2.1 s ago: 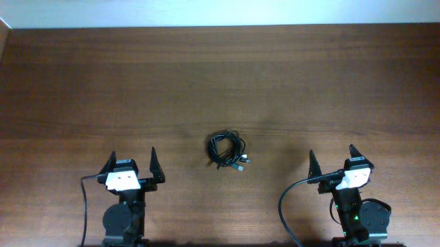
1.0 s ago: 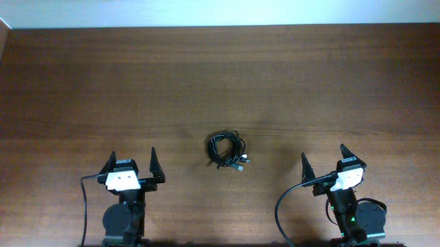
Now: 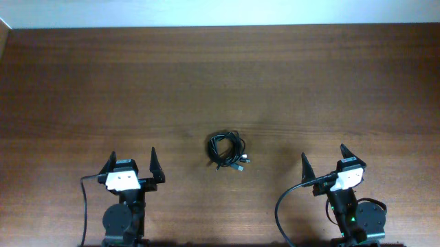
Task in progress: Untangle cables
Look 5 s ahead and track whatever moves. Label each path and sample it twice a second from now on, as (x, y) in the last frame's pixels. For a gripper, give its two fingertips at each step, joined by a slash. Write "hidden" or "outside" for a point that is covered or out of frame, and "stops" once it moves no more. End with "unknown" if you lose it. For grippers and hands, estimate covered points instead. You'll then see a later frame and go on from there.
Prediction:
robot's left gripper: (115, 153)/(152, 148) (115, 153)/(152, 148) (115, 153)/(152, 148) (115, 153)/(152, 148) (115, 153)/(152, 148) (115, 153)/(152, 148) (114, 151)/(151, 146) (116, 153)/(152, 148) (103, 144)/(149, 148) (133, 119)/(172, 128) (186, 123)/(186, 123)
robot's right gripper: (305, 154)/(341, 146) (305, 154)/(341, 146) (305, 154)/(341, 146) (305, 154)/(341, 146) (305, 154)/(341, 146) (305, 154)/(341, 146) (305, 154)/(341, 146) (305, 154)/(341, 146) (310, 159)/(349, 144) (298, 156)/(331, 140) (280, 144)/(281, 144)

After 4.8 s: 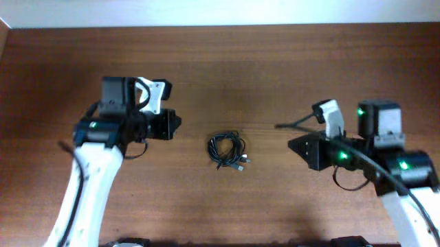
black cable bundle: (227, 150) (227, 150) (224, 150) (220, 151) (216, 151) stops
robot's left gripper: (178, 120)/(181, 121) (197, 130)/(197, 130) (197, 132)/(197, 132) (197, 132)/(197, 132) (189, 133)/(195, 132) (192, 133)/(197, 133) (193, 131)/(200, 131) (197, 133)/(198, 133) (193, 134)/(194, 133) (193, 134)/(195, 133) (198, 136)/(202, 135)
robot's right gripper: (290, 143)/(293, 142) (249, 146)/(257, 145) (231, 151)/(239, 150) (230, 147)/(241, 146) (224, 143)/(235, 142) (221, 146)/(235, 144) (223, 150)/(237, 149) (224, 151)/(236, 151) (224, 136)/(254, 134) (224, 136)/(255, 134) (220, 129)/(250, 127)

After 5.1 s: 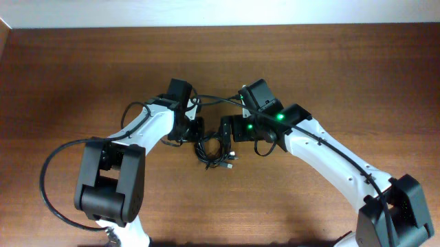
black cable bundle: (214, 150) (212, 151) (211, 152) (218, 150) (224, 149) (220, 148) (212, 149) (207, 163) (201, 167) (202, 167) (219, 153)
robot's left gripper: (195, 137)/(203, 137) (187, 137)/(194, 137) (178, 137)/(185, 135) (180, 131)/(180, 131) (180, 131)/(181, 131) (179, 132)/(181, 131) (179, 132)/(181, 131) (179, 132)/(181, 131) (175, 133)/(177, 132) stops
robot's right gripper: (220, 130)/(250, 128) (227, 137)/(233, 137) (225, 147)/(225, 147) (234, 143)/(237, 144) (212, 160)/(222, 156) (210, 156)/(214, 153) (196, 146)/(196, 146) (204, 150)/(215, 149) (199, 167)/(211, 162) (190, 167)/(191, 166) (217, 147)/(220, 146)

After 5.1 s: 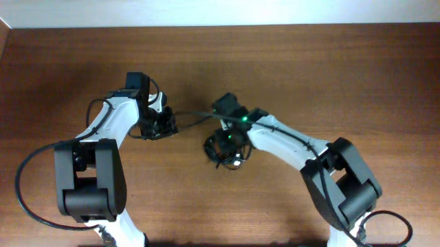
robot's left gripper: (173, 133)/(177, 132) (177, 134)/(181, 132) (198, 133)/(206, 133) (205, 136)/(213, 136) (207, 136)/(207, 136) (205, 136)/(207, 136) (203, 136)/(216, 136) (170, 128)/(184, 122) (165, 129)/(180, 122) stops
robot's right gripper: (224, 142)/(228, 141) (236, 151)/(248, 150) (239, 148)/(251, 148) (239, 152)/(248, 154) (241, 153)/(244, 154) (278, 156)/(282, 156) (262, 128)/(278, 126) (224, 147)/(242, 142) (197, 156)/(209, 147) (205, 156)/(211, 152) (208, 157)/(217, 150)

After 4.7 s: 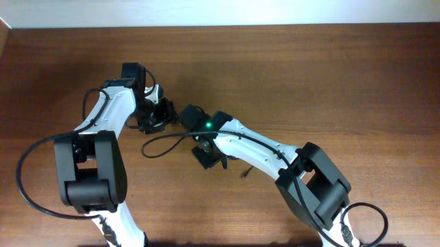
black cable bundle: (224, 146) (223, 150) (222, 154) (221, 158) (217, 157) (216, 156) (216, 158) (216, 148) (212, 141) (221, 132) (215, 132)
robot's left gripper: (165, 129)/(180, 122) (165, 128)/(180, 121) (168, 127)/(183, 121) (168, 127)/(183, 121) (168, 128)/(183, 121) (167, 128)/(183, 121) (167, 128)/(183, 121) (168, 127)/(187, 119) (209, 119)/(219, 115) (213, 120)/(222, 115) (210, 121)/(211, 121)
robot's right gripper: (207, 158)/(214, 153) (210, 157)/(218, 151) (204, 133)/(204, 133) (212, 154)/(213, 154) (226, 150)/(229, 150) (203, 156)/(211, 154) (197, 158)/(204, 155) (200, 147)/(200, 147) (202, 139)/(202, 139) (212, 126)/(212, 126) (211, 125)/(215, 123)

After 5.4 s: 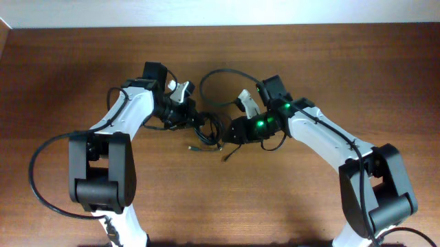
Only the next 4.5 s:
black cable bundle: (210, 132) (210, 132) (215, 134) (219, 138) (221, 140) (217, 136) (218, 135) (222, 133) stops
robot's left gripper: (203, 123)/(203, 123) (203, 123)/(203, 123) (208, 121)/(208, 121) (205, 124)/(215, 114) (203, 122)/(218, 115) (209, 120)/(214, 118) (212, 119)/(213, 119) (220, 117)/(220, 116) stops
robot's right gripper: (224, 139)/(233, 138) (204, 144)/(213, 138) (206, 139)/(217, 132) (210, 137)/(210, 136) (215, 143)/(215, 142) (208, 134)/(209, 134) (220, 136)/(228, 133) (220, 138)/(227, 134) (210, 140)/(218, 134) (215, 135)/(216, 135)

